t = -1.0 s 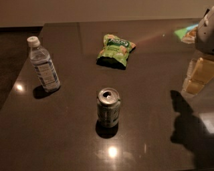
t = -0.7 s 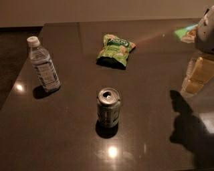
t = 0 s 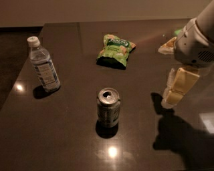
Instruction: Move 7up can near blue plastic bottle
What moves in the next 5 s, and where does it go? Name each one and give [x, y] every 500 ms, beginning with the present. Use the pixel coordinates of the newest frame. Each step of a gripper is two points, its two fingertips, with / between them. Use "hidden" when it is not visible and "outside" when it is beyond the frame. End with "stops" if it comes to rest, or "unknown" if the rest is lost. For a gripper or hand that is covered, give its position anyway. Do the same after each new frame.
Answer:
7up soda can: [109, 108] [109, 108] [109, 108] [109, 108] [109, 108] [108, 106] [106, 100] [92, 92] [75, 88] [64, 87] [59, 85]
robot gripper: [166, 106]/[159, 50] [148, 118]/[138, 61] [131, 128]/[120, 69] [118, 132]/[109, 74] [107, 131]/[100, 80] [100, 117]/[97, 86] [96, 108]/[95, 83] [81, 98]/[81, 75] [62, 94]/[64, 70] [50, 92]/[53, 70] [44, 90]/[47, 69]

